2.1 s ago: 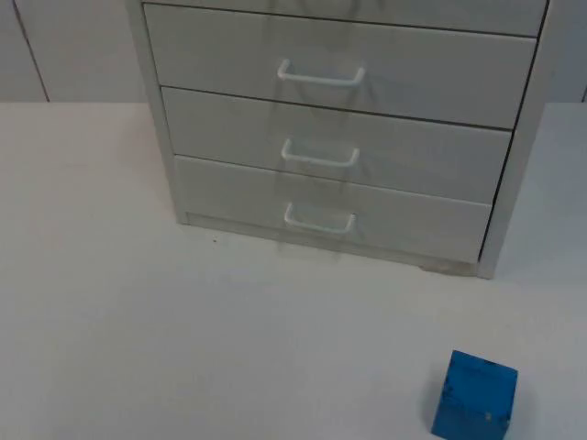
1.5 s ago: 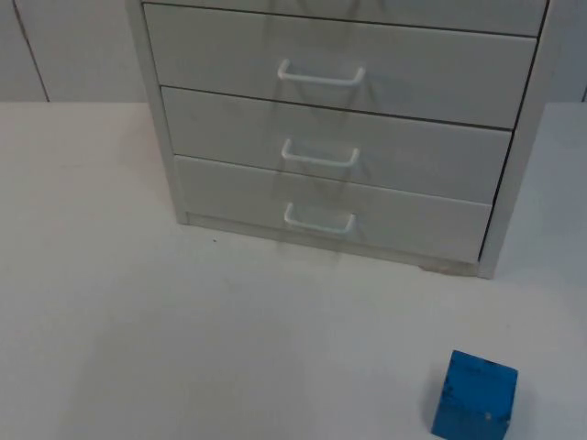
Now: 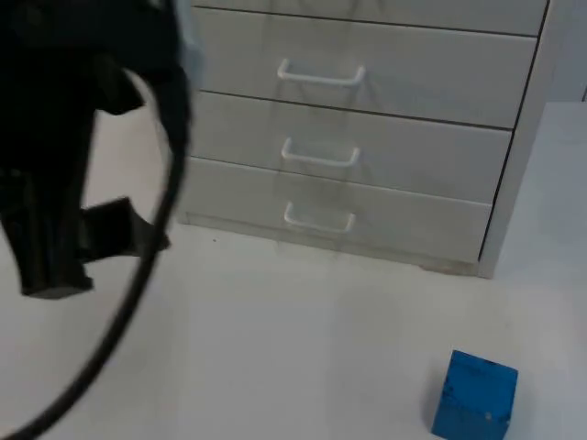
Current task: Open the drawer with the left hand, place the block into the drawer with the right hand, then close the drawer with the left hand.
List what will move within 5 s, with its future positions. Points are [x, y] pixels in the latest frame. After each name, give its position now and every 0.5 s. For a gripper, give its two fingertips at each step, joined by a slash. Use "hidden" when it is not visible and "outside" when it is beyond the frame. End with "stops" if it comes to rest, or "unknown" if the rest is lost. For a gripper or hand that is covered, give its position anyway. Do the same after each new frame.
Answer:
white drawer with handle: [327, 208] [327, 208] [327, 208] [327, 208] [327, 208] [326, 211] [320, 225] [315, 239] [310, 249] stops
robot's left gripper: [128, 124]/[140, 232] [279, 200]/[251, 283] [322, 214]/[290, 281] [330, 222]/[303, 285] [313, 224]/[290, 286] [318, 238]/[306, 277] [309, 253]/[308, 256] [275, 306]/[274, 311] [271, 333]/[269, 337] [272, 324]/[256, 372] [271, 296]/[253, 362]

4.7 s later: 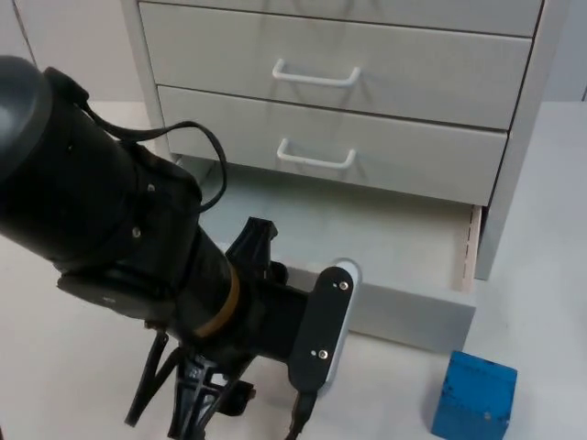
robot's left gripper: [266, 325]/[245, 389] [272, 262]/[269, 331] [243, 232]/[291, 277] [117, 187]/[180, 201] outside/[56, 93] outside outside outside stops
robot's right gripper: outside outside outside outside outside outside outside [568, 413]/outside outside/[536, 375] [448, 425]/[506, 352] outside/[507, 372]

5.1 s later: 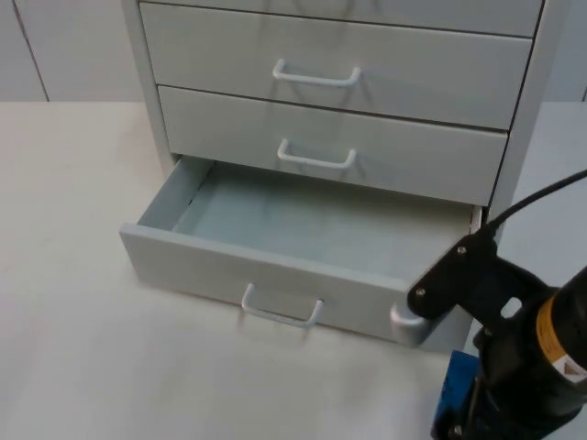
blue block: [475, 397] [487, 394] [479, 371] [444, 317] [409, 263] [405, 221] [395, 265] stops
robot's right gripper: outside/[506, 382] outside/[494, 398] [492, 384]/[528, 332] [492, 258]/[533, 206] [407, 239]/[435, 187] [407, 248]/[436, 203] [390, 259]/[429, 204] [383, 133]/[456, 81] [573, 132]/outside outside outside

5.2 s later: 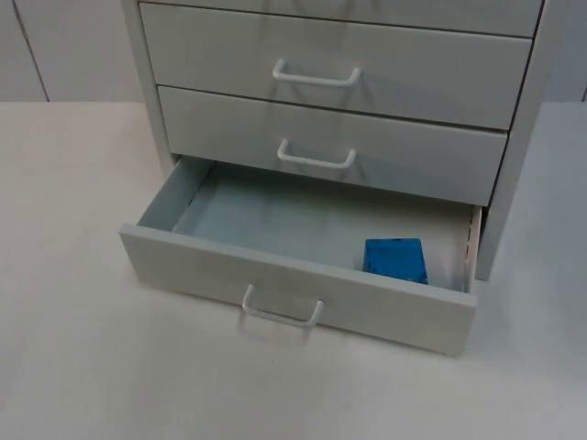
robot's left gripper: outside outside outside outside outside [42, 192]/[42, 192] [97, 206]/[97, 206] [165, 260]/[165, 260] [205, 319]/[205, 319] [230, 311]/[230, 311] [259, 299]/[259, 299]

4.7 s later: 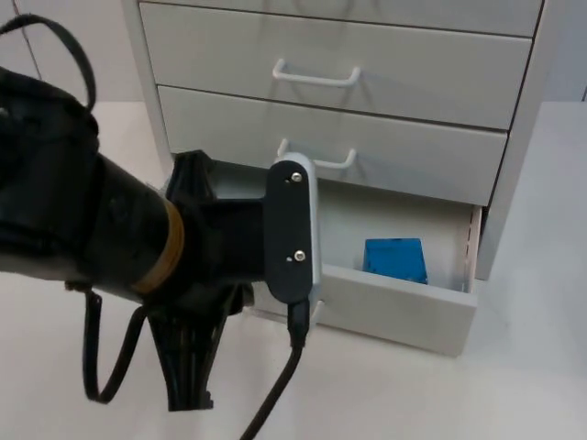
white drawer with handle: [309, 251] [309, 251] [316, 234] [321, 219] [322, 217] stops
blue block: [395, 265] [395, 265] [402, 234] [408, 210] hidden hidden hidden hidden hidden hidden hidden
robot's left gripper: [240, 303]/[240, 303] [269, 300]/[269, 300] [292, 271]/[292, 271] [291, 219]/[291, 219] [297, 214]/[297, 214] [283, 223]/[283, 223] [239, 242]/[239, 242] [159, 186]/[159, 186] [49, 165]/[49, 165] outside outside

